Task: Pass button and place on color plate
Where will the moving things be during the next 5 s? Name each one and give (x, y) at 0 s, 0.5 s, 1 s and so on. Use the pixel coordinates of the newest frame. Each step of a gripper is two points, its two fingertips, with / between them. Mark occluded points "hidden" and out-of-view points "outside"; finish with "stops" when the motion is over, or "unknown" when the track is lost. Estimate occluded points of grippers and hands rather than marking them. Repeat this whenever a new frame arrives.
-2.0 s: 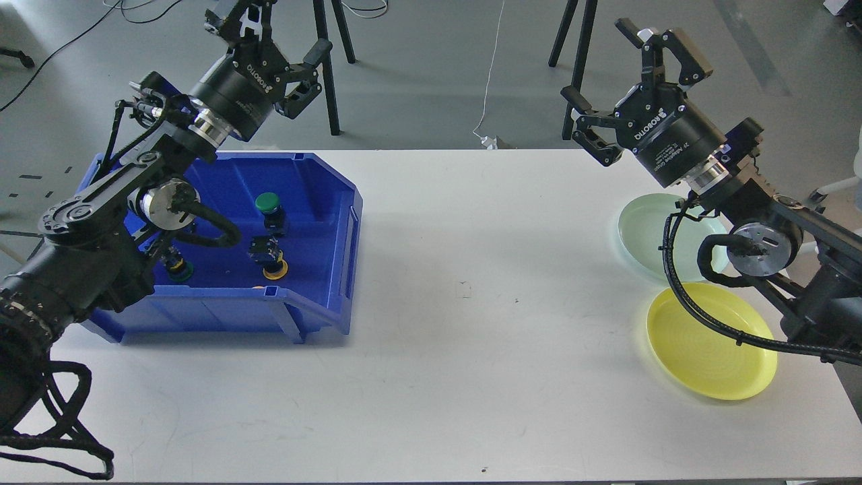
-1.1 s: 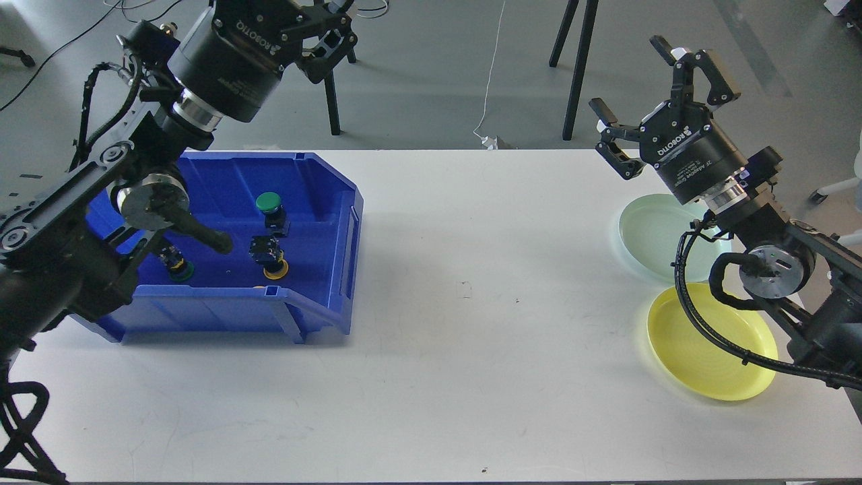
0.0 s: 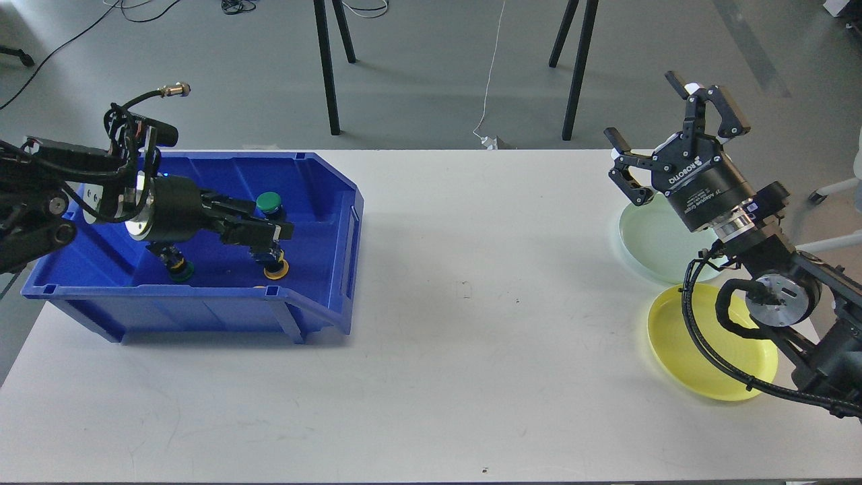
yellow push button: (269, 257) (269, 257) (269, 257) (269, 257) (269, 257) (270, 257) (271, 255) (259, 208) (307, 95) (433, 131) (535, 179)
robot's left gripper: (285, 230)/(247, 213) (278, 239)/(241, 221) (276, 251)/(239, 233) (280, 254)/(245, 238) (283, 257)/(252, 242) (279, 253)/(258, 243) (278, 250)/(262, 242) (262, 195)/(247, 187) (290, 64)/(276, 66) (499, 139)/(490, 153) (518, 158)/(510, 172)
robot's right gripper: (669, 75)/(612, 126) (677, 85)/(620, 135) (678, 87)/(621, 136) (680, 92)/(623, 140) (682, 93)/(624, 141) (681, 96)/(624, 144) (682, 99)/(625, 147) (687, 94)/(628, 142) (690, 90)/(630, 138) (690, 126)/(631, 178) (608, 157)/(556, 209)

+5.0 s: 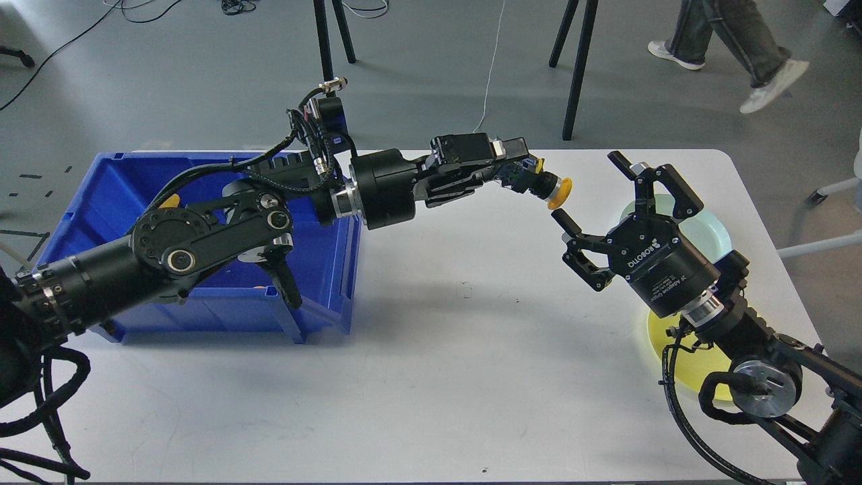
yellow push button: (535, 179) (533, 177) (531, 178) (532, 174) (535, 170) (548, 165) (653, 166) (722, 288) (724, 317) (700, 323) (698, 331)
robot's left gripper: (519, 158)/(510, 171) (517, 155)/(509, 169) (514, 152)/(507, 167) (514, 153)/(506, 168) (506, 138)/(491, 171) (506, 136)/(491, 171) stops
robot's right gripper: (610, 156)/(558, 208) (561, 158)/(520, 200) (545, 164)/(531, 178) (541, 165)/(540, 166) (542, 163)/(541, 164) (548, 160)/(548, 161) (668, 155)/(668, 156) (714, 284)/(715, 284) (724, 306)/(730, 304) (693, 310)/(709, 306) (689, 318)/(717, 310)

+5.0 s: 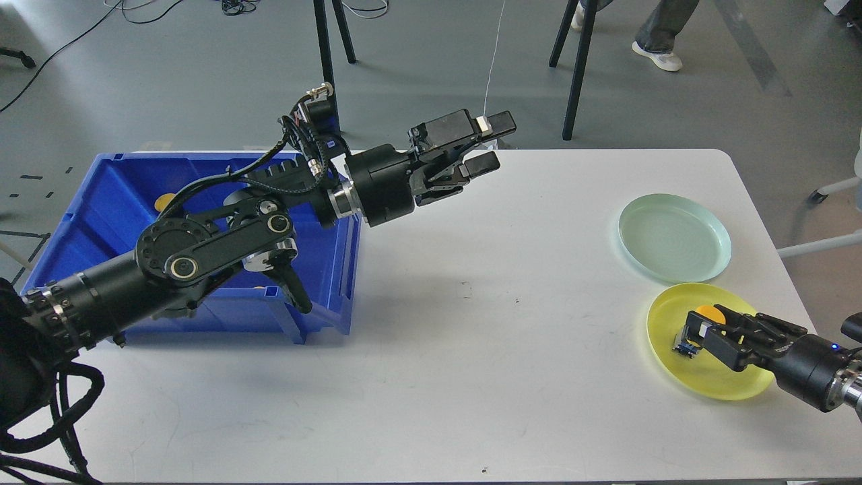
green push button: hidden hidden (170, 259) (170, 259) (170, 259) (170, 259) (170, 259) (170, 259) (170, 259) (175, 251) (179, 234)
robot's left gripper: (507, 130)/(493, 168) (503, 126)/(491, 165) (372, 50)/(381, 100) (205, 140)/(174, 151) (190, 224)/(147, 221) (184, 232)/(139, 226) (180, 247)/(135, 240) (180, 247)/(145, 243) (177, 249)/(152, 245) (173, 245)/(165, 244) (180, 224)/(172, 223)
robot's right gripper: (689, 318)/(717, 310) (696, 293)/(733, 289) (711, 93)/(698, 135) (730, 42)/(672, 102) (727, 65)/(672, 122) (725, 71)/(671, 128) (721, 75)/(668, 132) (721, 79)/(668, 136) stops

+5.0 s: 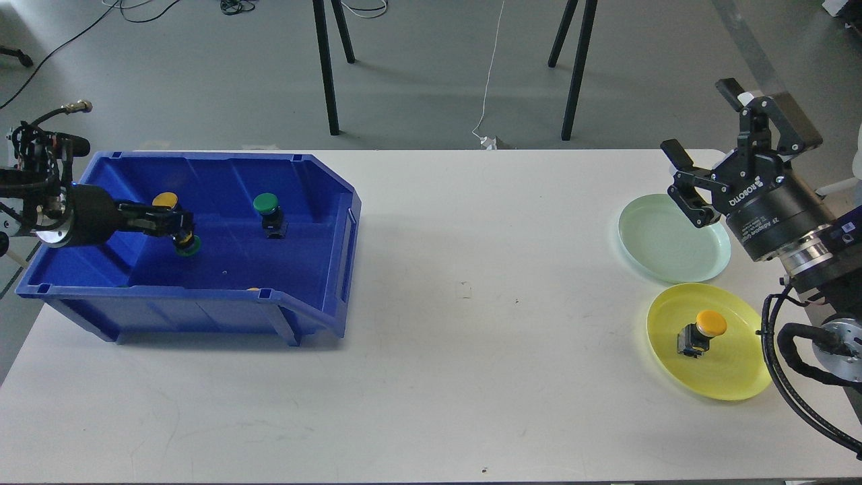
green push button: (179, 233) (224, 50) (479, 117) (513, 165) (513, 168) (510, 167) (510, 167) (512, 170) (514, 167) (566, 162) (681, 170)
robot's left gripper: (178, 222)/(171, 221) (201, 9)/(198, 14) (454, 97)/(454, 106) (498, 157)/(498, 165) (491, 151)/(491, 159) (491, 151)/(490, 159) (491, 151)/(490, 159) (490, 151)/(490, 159) (485, 131)/(485, 167) (485, 130)/(486, 171) (481, 125)/(484, 167)
robot's right gripper: (722, 82)/(669, 138) (724, 82)/(671, 138) (708, 87)/(660, 143) (602, 119)/(564, 173) (550, 148)/(521, 197) (543, 149)/(516, 194) (535, 148)/(515, 181) (524, 157)/(519, 166) (524, 158)/(521, 162) (561, 135)/(559, 139) (716, 171)/(715, 173)

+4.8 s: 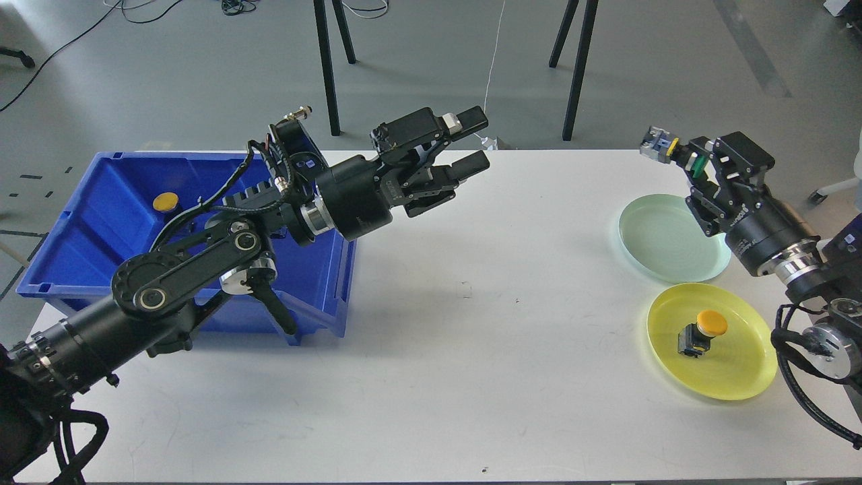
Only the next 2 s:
green push button: (675, 151) (695, 213) (692, 225) (688, 238) (687, 243)
robot's right gripper: (700, 147)/(699, 150) (711, 204)/(712, 207) (711, 194)/(718, 215) (735, 156)/(728, 187) unknown

